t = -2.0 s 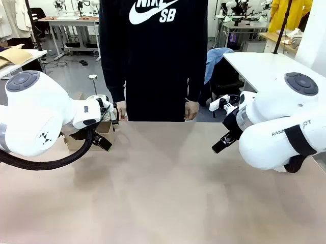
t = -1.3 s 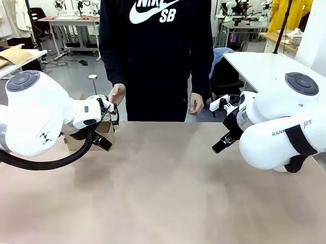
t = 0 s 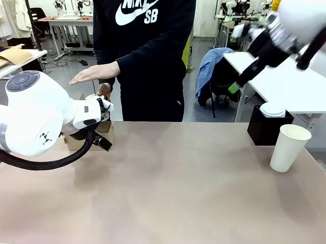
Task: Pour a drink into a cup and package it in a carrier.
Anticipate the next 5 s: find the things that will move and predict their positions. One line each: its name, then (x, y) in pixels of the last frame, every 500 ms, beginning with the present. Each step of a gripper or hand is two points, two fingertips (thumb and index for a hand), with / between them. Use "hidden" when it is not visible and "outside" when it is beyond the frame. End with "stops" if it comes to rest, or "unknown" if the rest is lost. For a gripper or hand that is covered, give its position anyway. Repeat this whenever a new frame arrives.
glass French press: (100, 111) (100, 111) (100, 111) (100, 111) (100, 111) (100, 111) (100, 111) (100, 111) (100, 111) (100, 111) (103, 86)
hand on the left: (99, 94)/(103, 99) (99, 94)/(103, 99) (98, 94)/(103, 99) (99, 94)/(103, 99) (99, 94)/(103, 100) (99, 95)/(104, 100) (100, 96)/(104, 101) (101, 96)/(105, 102) (102, 97)/(105, 102) (103, 96)/(106, 102) (102, 69)/(106, 76)
hand on the right: (79, 81)/(70, 83) (80, 85)/(71, 88) (81, 88)/(72, 91) (82, 85)/(73, 93) (84, 80)/(74, 93) (84, 79)/(76, 93) (85, 80)/(79, 93) (85, 82)/(81, 93) (86, 84)/(84, 95) (86, 85)/(84, 94) (88, 59)/(80, 74)
robot's right gripper: (243, 83)/(231, 91) (291, 74)/(293, 82) (325, 100)/outside (323, 92)/outside outside (317, 134)/(321, 147) (307, 139)/(311, 151) (303, 138)/(306, 151) (295, 138)/(297, 150) (282, 138)/(285, 151) (276, 142)/(279, 153)

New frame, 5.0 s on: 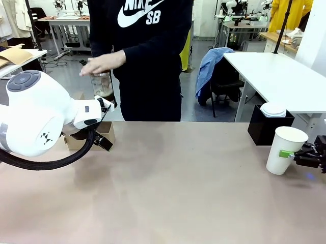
glass French press: (103, 86) (100, 77) (97, 68) (109, 63) (132, 64) (153, 68) (172, 72) (185, 75) (187, 74) (191, 72) (191, 74)
white paper cup: (285, 150) (280, 126) (274, 101) (243, 90) (217, 100) (207, 104) stops
hand on the left: (102, 69)/(106, 76) outside outside outside (134, 46)/(131, 55) (149, 49)/(145, 57) (173, 53)/(168, 60) (190, 54)/(185, 62) (196, 53)/(192, 60) (202, 52)/(197, 59) (200, 51)/(195, 61)
hand on the right: (88, 59)/(80, 74) (90, 51)/(81, 58) (92, 42)/(82, 42) (110, 38)/(99, 34) (141, 39)/(128, 36) (163, 42)/(156, 42) (180, 47)/(183, 50) (192, 52)/(202, 58) (197, 55)/(209, 63) (202, 56)/(213, 66) (200, 56)/(211, 64)
robot's right gripper: (276, 142)/(279, 153) (278, 139)/(281, 149) (286, 94)/(285, 101) (227, 78)/(220, 82) (206, 96)/(198, 100) (205, 99)/(198, 103) stops

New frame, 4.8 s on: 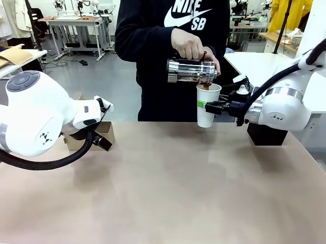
glass French press: (192, 71) (190, 77) (158, 87) (133, 96) (119, 103) (106, 109) (97, 113) stops
hand on the left: (205, 52)/(200, 59) (193, 50)/(187, 63) (156, 65)/(152, 75) (130, 80)/(128, 88) (121, 93)/(120, 100) (113, 106)/(113, 113) (116, 114)/(117, 120) (138, 115)/(138, 121) (160, 116)/(158, 121) (172, 112)/(173, 118) (185, 106)/(189, 119)
hand on the right: (205, 57)/(215, 68) (192, 55)/(205, 57) (163, 64)/(162, 66) (151, 73)/(143, 75) (164, 82)/(159, 84) (177, 90)/(176, 93) (184, 95)/(186, 99) outside outside outside (213, 67)/(223, 71)

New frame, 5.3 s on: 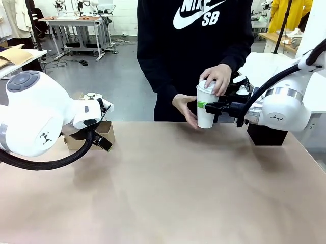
glass French press: (97, 113) (97, 113) (97, 113) (97, 113) (97, 113) (97, 113) (99, 112) (120, 104) (187, 88) hidden hidden
white paper cup: (207, 105) (207, 106) (208, 107) (207, 106) (208, 106) (209, 100) (216, 70) (227, 51) (228, 55) stops
white plastic lid: (209, 85) (209, 88) (210, 89) (209, 88) (210, 88) (211, 81) (220, 47) (232, 22) (233, 25) stops
hand on the left: (196, 98)/(200, 128) (198, 95)/(200, 127) (198, 96)/(201, 128) (170, 108)/(172, 116) (133, 120)/(128, 123) (117, 114)/(114, 117) (98, 92)/(102, 99) (122, 87)/(123, 97) (182, 71)/(180, 81) outside outside
hand on the right: (200, 80)/(205, 87) (196, 84)/(198, 93) (196, 87)/(198, 95) (216, 82)/(224, 91) outside outside (210, 118)/(213, 121) (212, 111)/(214, 115) (213, 99)/(212, 104) outside outside
robot's left gripper: (112, 151)/(95, 140) (112, 151)/(95, 140) (112, 151)/(95, 140) (112, 151)/(95, 140) (112, 151)/(95, 140) (112, 151)/(95, 140) (112, 151)/(95, 139) (112, 151)/(95, 139) (112, 151)/(95, 139) (112, 151)/(95, 139) (108, 145)/(90, 135)
robot's right gripper: (206, 99)/(198, 104) (206, 100)/(198, 104) (206, 100)/(198, 105) (206, 100)/(198, 104) (206, 100)/(198, 104) (206, 97)/(199, 101) (212, 60)/(206, 63) (223, 46)/(217, 48) (222, 48)/(217, 51) stops

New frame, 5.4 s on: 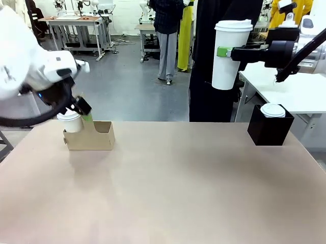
cardboard cup carrier: (89, 130) (89, 130) (89, 130) (89, 130) (89, 130) (88, 130) (88, 131) (87, 132) (86, 131) (99, 131) (120, 132)
white paper cup with lid: (73, 124) (73, 124) (73, 124) (73, 124) (73, 124) (73, 124) (72, 124) (71, 124) (70, 124) (81, 124) (100, 125)
robot's left gripper: (89, 119)/(68, 112) (88, 100)/(65, 97) (94, 100)/(71, 98) (95, 99)/(72, 98) (88, 103)/(81, 102) (87, 102)/(83, 102) (87, 103)/(84, 102) (84, 104)/(82, 104) (82, 106)/(82, 106) (83, 95)/(83, 95) (117, 100)/(116, 100)

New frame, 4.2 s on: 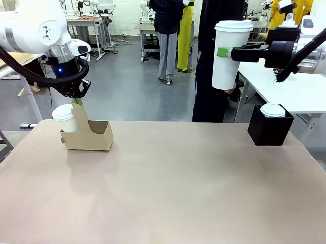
white paper cup: (229, 55) (229, 55) (229, 55) (229, 55) (229, 55) (225, 62) (219, 74) (212, 86) (199, 104) (191, 114) (185, 121)
white plastic lid: (234, 25) (234, 25) (234, 25) (234, 25) (234, 25) (230, 34) (222, 47) (215, 61) (200, 82) (192, 92) (186, 100)
cardboard cup carrier: (86, 131) (107, 131) (133, 142) (151, 160) (156, 165) stops
white paper cup with lid: (69, 124) (89, 124) (115, 134) (134, 150) (140, 156) stops
hand on the left: outside outside outside outside outside outside outside (154, 83)/(153, 85) (156, 86)/(154, 88) (151, 96)/(149, 99) (144, 107)/(142, 111)
hand on the right: (225, 91)/(229, 93) (226, 91)/(230, 93) (226, 91)/(230, 93) (223, 90)/(226, 92) (213, 87)/(216, 90) outside outside outside outside outside outside
robot's left gripper: (82, 105)/(81, 104) (92, 93)/(91, 93) (134, 109)/(133, 109) (155, 129)/(155, 129) (162, 138)/(161, 138) (167, 136)/(156, 136) (166, 120)/(145, 119) (131, 109)/(106, 101) (96, 122)/(81, 107) (97, 123)/(83, 108) (86, 140)/(80, 125)
robot's right gripper: (223, 48)/(217, 50) (223, 48)/(217, 50) (223, 48)/(217, 50) (223, 48)/(217, 50) (223, 48)/(217, 50) (223, 48)/(217, 50) (221, 52)/(216, 54) (206, 75)/(207, 79) (185, 100)/(188, 108) (190, 98)/(192, 106) (179, 108)/(182, 118)

